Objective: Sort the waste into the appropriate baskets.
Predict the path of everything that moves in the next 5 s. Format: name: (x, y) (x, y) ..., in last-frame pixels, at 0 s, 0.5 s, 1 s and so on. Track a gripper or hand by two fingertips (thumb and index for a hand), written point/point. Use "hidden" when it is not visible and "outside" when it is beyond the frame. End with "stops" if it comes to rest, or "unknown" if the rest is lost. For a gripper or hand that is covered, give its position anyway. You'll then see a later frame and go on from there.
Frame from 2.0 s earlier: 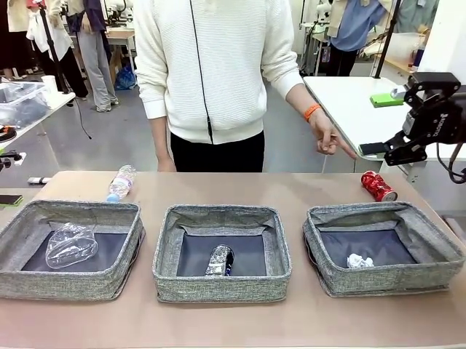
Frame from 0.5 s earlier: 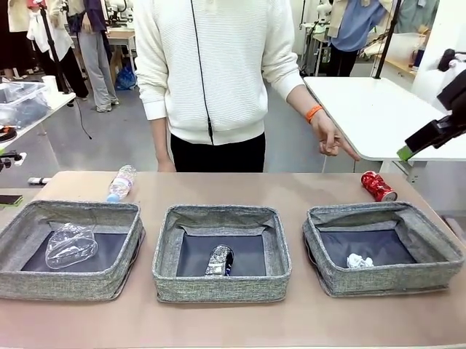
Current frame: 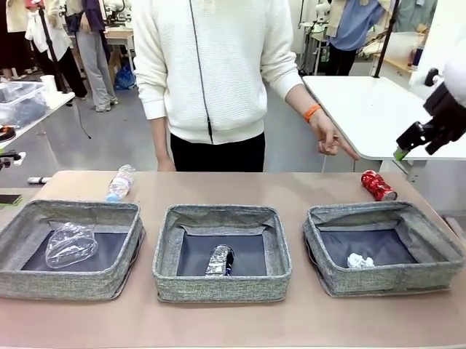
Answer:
crushed red soda can: (379, 187) (379, 187) (379, 187) (379, 187) (379, 187) (378, 187) (379, 187) (379, 187) (386, 179) (396, 169) (397, 165)
hand on the left: (175, 182)/(170, 192) (175, 182)/(170, 192) (175, 182)/(170, 192) (175, 182)/(170, 192) (175, 182)/(170, 192) (174, 182)/(169, 192) (174, 182)/(169, 192) (173, 182)/(168, 192) (169, 182)/(164, 192) (163, 182)/(158, 192) (160, 182)/(155, 192)
hand on the right: (328, 148)/(358, 159) (328, 148)/(358, 160) (329, 148)/(359, 160) (328, 148)/(358, 160) (328, 148)/(358, 160) (327, 148)/(356, 160) (325, 149)/(355, 160) (325, 148)/(355, 158) (295, 157)/(315, 166) (259, 169)/(266, 177) (244, 174)/(249, 184)
robot's right gripper: (425, 155)/(395, 158) (404, 173)/(376, 172) (396, 186)/(369, 184) (392, 188)/(366, 186) (381, 190)/(374, 190) (377, 191)/(377, 191) (381, 192)/(372, 191) (381, 192)/(371, 191) (391, 168)/(380, 165) (405, 166)/(392, 165) (401, 170)/(388, 170)

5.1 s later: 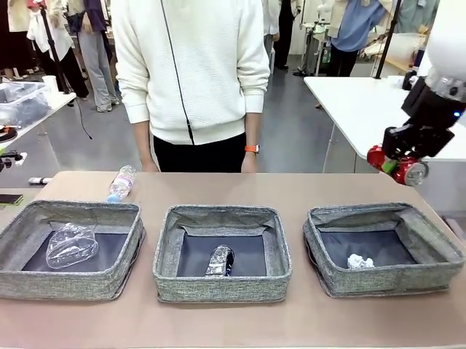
crushed red soda can: (397, 165) (346, 105) (281, 67) (254, 37) (248, 40) (244, 41) (244, 41) (244, 41) (242, 44) (236, 52) (228, 77)
hand on the left: (159, 182)/(154, 192) (165, 182)/(159, 192) (173, 181)/(168, 191) (183, 182)/(178, 192) stops
hand on the right: (242, 175)/(247, 185) (241, 174)/(246, 183) (245, 174)/(249, 184) (255, 176)/(258, 186) (253, 175)/(257, 186) (252, 174)/(255, 185) (246, 172)/(250, 179) (229, 160)/(233, 170) (214, 147)/(220, 166) (213, 147)/(223, 170) (212, 147)/(225, 172)
robot's right gripper: (397, 163)/(382, 164) (354, 105)/(333, 108) (281, 67)/(258, 67) (266, 45)/(243, 45) (257, 49)/(234, 49) (257, 50)/(235, 49) (257, 50)/(235, 49) (257, 50)/(235, 49) (257, 50)/(235, 49) (257, 50)/(235, 49) (236, 86)/(216, 83)

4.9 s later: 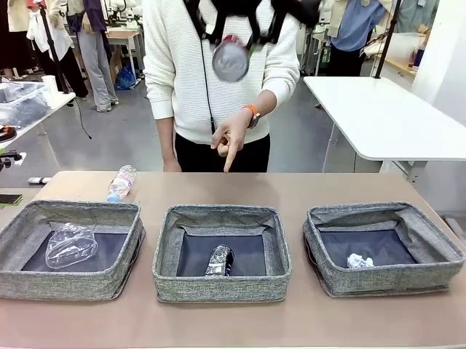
crushed red soda can: (231, 59) (228, 149) (238, 204) (239, 211) (233, 227) (228, 243) (223, 250) (219, 250) stops
crushed black Pepsi can: (219, 265) (219, 265) (219, 265) (216, 265) (208, 265) (199, 266) (195, 266) stops
hand on the left: (181, 180)/(176, 190) (181, 180)/(176, 190) (181, 180)/(175, 190) (180, 180)/(175, 191) (179, 181)/(174, 191) (178, 181)/(173, 191) (172, 181)/(167, 191) (164, 181)/(159, 191) (165, 181)/(160, 191) (172, 181)/(167, 191) (181, 181)/(176, 191)
hand on the right: (213, 148)/(226, 172) (212, 147)/(225, 171) (213, 146)/(226, 170) (214, 147)/(228, 171) (217, 147)/(230, 170) (219, 147)/(232, 169) (226, 156)/(237, 173) (237, 170)/(243, 181) (243, 175)/(247, 185) (246, 175)/(250, 185) (254, 175)/(258, 185)
robot's right gripper: (243, 69)/(222, 67) (238, 172)/(222, 169) (242, 212)/(227, 208) (258, 208)/(219, 199) (257, 209)/(219, 200) (258, 209)/(218, 199) (250, 177)/(219, 149) (349, 155)/(362, 105) (384, 166)/(396, 123) (389, 161)/(402, 118) (389, 161)/(402, 118)

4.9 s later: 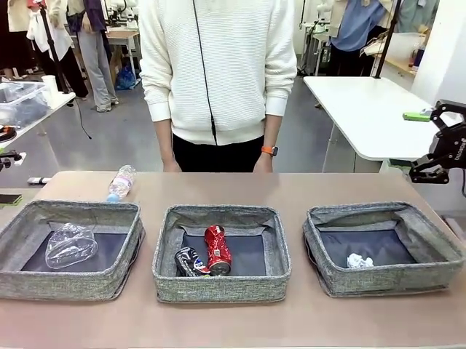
hand on the left: (181, 181)/(176, 191) (182, 179)/(177, 189) (186, 157)/(187, 163) (159, 141)/(135, 152) (157, 143)/(132, 154) (160, 144)/(136, 156) (161, 143)/(137, 155) (162, 143)/(138, 156) stops
robot's left gripper: outside/(18, 198) outside/(18, 198) outside/(18, 198) outside/(18, 198) outside/(3, 199) outside (5, 136)/outside (104, 157)/(73, 165) (118, 172)/(89, 177) (134, 179)/(107, 183) (135, 172)/(108, 176)

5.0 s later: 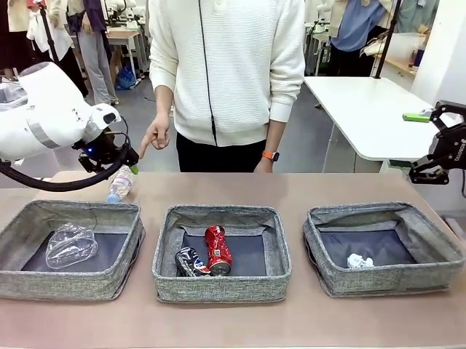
clear plastic bottle with blue cap: (122, 183) (122, 184) (119, 184) (117, 184) (118, 184) (107, 175) (75, 152) (23, 151) (16, 181) (35, 159) (92, 110)
hand on the left: (162, 145)/(140, 159) (162, 146)/(140, 159) (162, 146)/(141, 159) (161, 146)/(140, 159) (160, 146)/(139, 159) (162, 151)/(145, 162) (168, 161)/(160, 169) (166, 172)/(162, 181) (159, 178)/(154, 188) (165, 179)/(160, 189) (174, 178)/(169, 188)
hand on the right: (253, 178)/(257, 188) (253, 178)/(257, 188) (253, 178)/(257, 188) (253, 178)/(257, 188) (252, 178)/(256, 188) (249, 177)/(252, 187) (242, 176)/(246, 186) (235, 175)/(239, 185) (236, 175)/(239, 185) (240, 175)/(243, 186) (248, 176)/(252, 186)
robot's left gripper: (135, 172)/(108, 176) (124, 179)/(97, 179) (130, 184)/(103, 184) (135, 188)/(108, 189) (126, 191)/(118, 191) (125, 188)/(116, 189) (104, 166)/(97, 167) (25, 159)/(15, 162) (18, 187)/(7, 191) (52, 167)/(40, 170) (143, 131)/(127, 132)

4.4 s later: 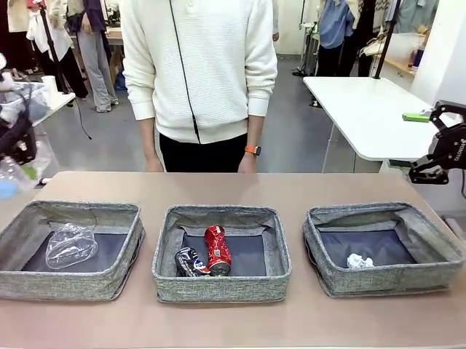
clear plastic bottle with blue cap: (24, 169) (81, 120) (138, 70) (195, 20) (221, 29) (224, 42) (225, 41) (225, 40) (225, 40) (225, 40) (176, 78)
hand on the left: (163, 179)/(158, 189) (172, 178)/(167, 188) (182, 177)/(176, 187) (191, 176)/(186, 186) (191, 174)/(186, 185) (189, 174)/(183, 184) (190, 172)/(184, 180) (190, 171)/(185, 177) (159, 159)/(141, 170) (137, 155)/(110, 170) (137, 157)/(108, 172)
hand on the right: (238, 175)/(242, 185) (246, 176)/(250, 186) (255, 177)/(258, 187) (263, 177)/(267, 188) (261, 177)/(265, 187) (259, 177)/(263, 187) stops
robot's left gripper: (39, 172)/(28, 175) (127, 148)/(111, 149) (181, 61)/(163, 62) (211, 37)/(194, 39) (232, 47)/(216, 49) (234, 58)/(218, 60) stops

